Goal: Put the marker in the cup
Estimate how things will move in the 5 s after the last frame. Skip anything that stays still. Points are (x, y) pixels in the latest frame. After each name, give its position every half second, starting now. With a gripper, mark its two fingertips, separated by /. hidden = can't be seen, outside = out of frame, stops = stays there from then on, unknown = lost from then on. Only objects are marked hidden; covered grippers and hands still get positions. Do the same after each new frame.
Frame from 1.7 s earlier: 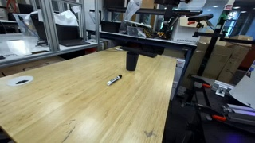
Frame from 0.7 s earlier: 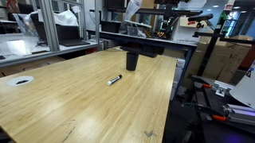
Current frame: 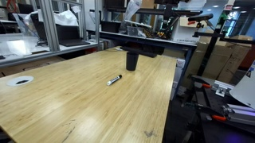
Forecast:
gripper: (163, 28)/(164, 29) (161, 30)/(164, 31) (152, 34)/(160, 37) (141, 28)/(155, 31) (140, 28)/(154, 31) (120, 38)/(138, 43) (105, 55)/(124, 59) (100, 59)/(118, 61) (103, 67)/(118, 70) (104, 72)/(118, 76) (103, 75)/(117, 80)

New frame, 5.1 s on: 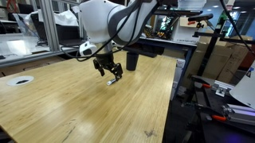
black and white marker: (114, 80) (114, 80) (114, 80) (114, 80) (114, 77) (120, 70) (118, 63) (119, 48) (130, 49) (129, 48) (126, 46)
gripper: (103, 75)/(117, 80) (104, 78)/(117, 82) (105, 80)/(118, 84) (105, 80)/(112, 83) (107, 79)/(109, 80) (117, 70)/(120, 71) (112, 66)/(115, 67) (114, 48)/(117, 48) (128, 49)/(130, 50) (125, 46)/(128, 47) (123, 44)/(125, 45)

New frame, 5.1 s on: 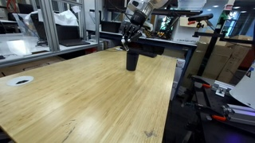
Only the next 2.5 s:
gripper: (123, 44)/(125, 45) (124, 44)/(126, 45) (137, 54)/(143, 57) (138, 54)/(145, 58) (138, 54)/(145, 58) (135, 50)/(146, 56)

